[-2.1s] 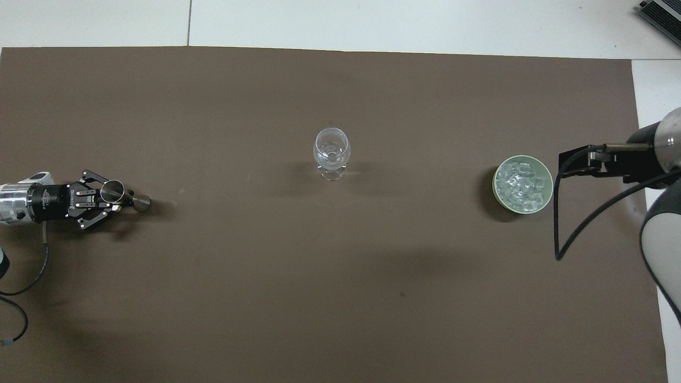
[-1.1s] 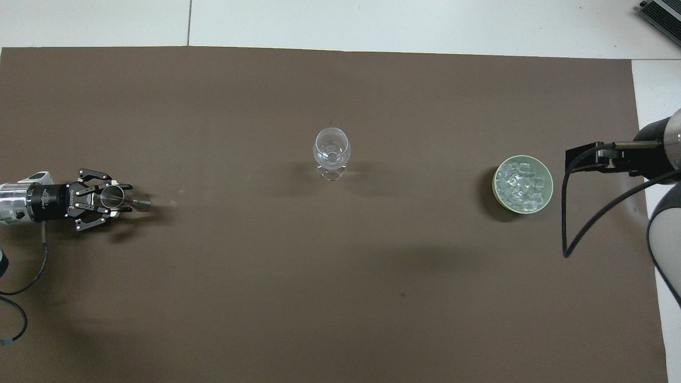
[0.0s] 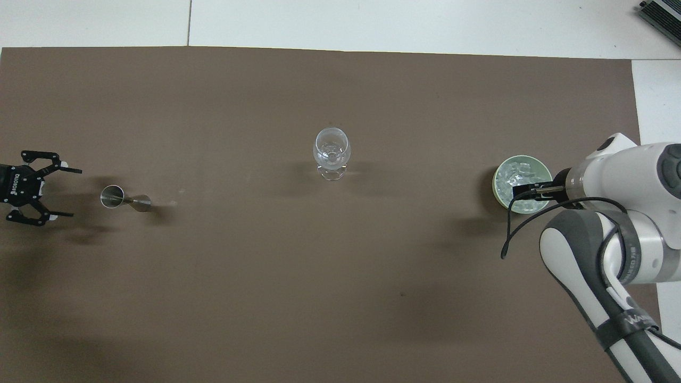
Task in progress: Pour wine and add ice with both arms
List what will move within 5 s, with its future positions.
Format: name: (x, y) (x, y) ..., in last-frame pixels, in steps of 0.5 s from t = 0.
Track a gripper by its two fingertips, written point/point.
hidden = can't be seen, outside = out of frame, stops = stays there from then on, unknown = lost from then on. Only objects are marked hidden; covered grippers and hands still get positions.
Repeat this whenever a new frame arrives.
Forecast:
robot's left gripper: (76, 170)/(66, 210) (61, 131)/(40, 175) (92, 124)/(48, 159) (110, 130)/(52, 136) (104, 132)/(48, 128) (96, 134)/(40, 131) stops
robot's right gripper: (561, 191)/(519, 194) (558, 191)/(526, 197) (550, 196)/(523, 203) (544, 198)/(527, 203) (535, 201)/(535, 201) (537, 198)/(529, 200) (539, 196)/(527, 199) (542, 195)/(526, 200) (541, 196)/(525, 201) (535, 199)/(525, 202) (534, 194)/(523, 197)

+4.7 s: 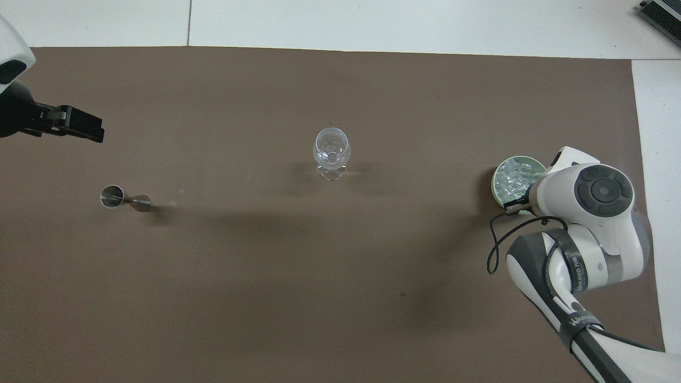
clear ice cube: (511, 203) hidden hidden hidden hidden hidden hidden (332, 154) stops
robot's left gripper: (99, 135)/(41, 130) (100, 136)/(42, 130) (102, 136)/(43, 131) (108, 151)/(49, 145) (108, 156)/(50, 151) (112, 161)/(56, 156) (109, 166)/(52, 162) (101, 167)/(44, 164) stops
robot's right gripper: (530, 200)/(520, 203) (538, 190)/(527, 192) (511, 152)/(499, 154) (417, 147)/(405, 148) (367, 147)/(355, 147) (340, 148)/(329, 149) (344, 143)/(324, 144) (381, 143)/(335, 143) (526, 169)/(467, 163) (576, 178)/(511, 172) (631, 181)/(563, 180)

